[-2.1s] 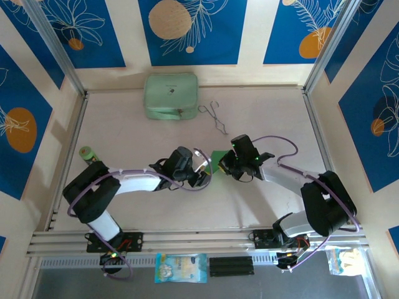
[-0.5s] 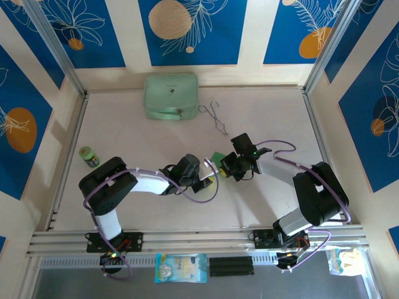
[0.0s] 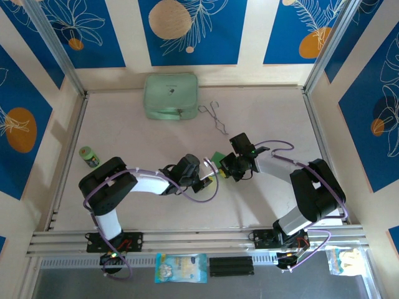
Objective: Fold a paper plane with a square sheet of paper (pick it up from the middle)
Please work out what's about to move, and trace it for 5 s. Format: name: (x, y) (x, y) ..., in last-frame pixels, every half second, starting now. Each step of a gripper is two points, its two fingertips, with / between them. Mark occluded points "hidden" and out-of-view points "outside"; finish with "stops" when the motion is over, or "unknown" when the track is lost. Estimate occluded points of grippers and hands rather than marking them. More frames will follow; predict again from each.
robot's right gripper: (222, 172)/(222, 172) (220, 168)/(225, 175) (226, 159)/(234, 169) (229, 163)/(237, 173) (222, 165)/(230, 171) (218, 165)/(225, 169) (215, 165)/(222, 169) (213, 165)/(222, 169) (212, 164)/(222, 169) (214, 166)/(223, 170) (214, 167)/(223, 170)

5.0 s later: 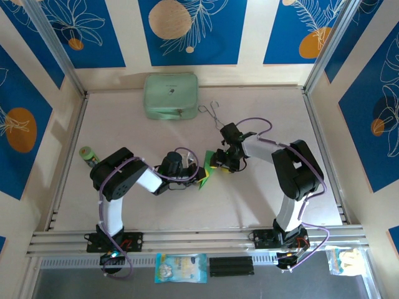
robot's left gripper: (207, 175)/(208, 174) (207, 174)/(208, 174) (207, 175)/(208, 174) (205, 177)/(207, 175) (203, 177)/(205, 176) (200, 176)/(203, 174) (201, 179)/(206, 179) (202, 181)/(207, 182) (202, 182)/(207, 182) (203, 182)/(205, 182) (205, 181)/(206, 181)

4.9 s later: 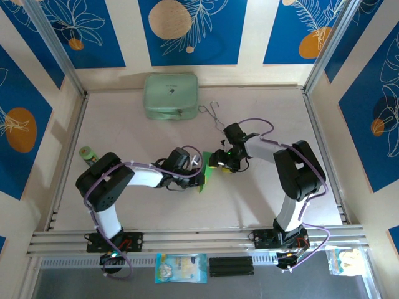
robot's right gripper: (212, 167)/(223, 171) (211, 169)/(223, 171) (211, 169)/(223, 171) (211, 169)/(223, 171) (211, 169)/(223, 171) (211, 169)/(223, 171) (211, 168)/(223, 171) (211, 168)/(223, 171) (211, 167)/(222, 170) (205, 168)/(212, 170) (207, 163)/(212, 164)

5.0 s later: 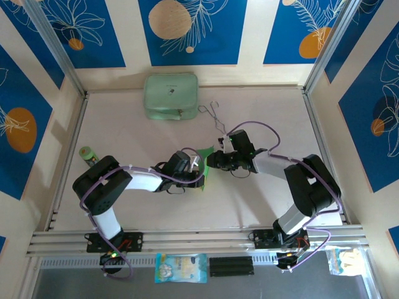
robot's right gripper: (207, 163)/(212, 164) (203, 163)/(206, 164) (201, 163)/(204, 163) (201, 163)/(205, 164) (201, 163)/(204, 164) (199, 164)/(202, 165) (199, 165)/(202, 165) (200, 164)/(204, 165) (209, 165)/(212, 167) stops

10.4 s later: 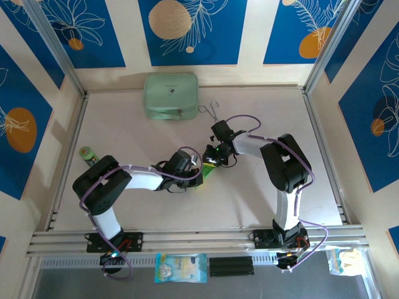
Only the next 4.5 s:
robot's left gripper: (202, 181)/(203, 181) (200, 181)/(201, 181) (200, 181)/(200, 181) (200, 181)/(200, 181) (200, 181)/(200, 181) (198, 183)/(199, 183) (192, 189)/(193, 188) (199, 181)/(199, 181) (197, 182)/(197, 182) (189, 193)/(189, 193)
robot's right gripper: (206, 163)/(209, 164) (206, 163)/(209, 164) (207, 158)/(210, 159) (204, 171)/(204, 172) (202, 172)/(202, 173) stops

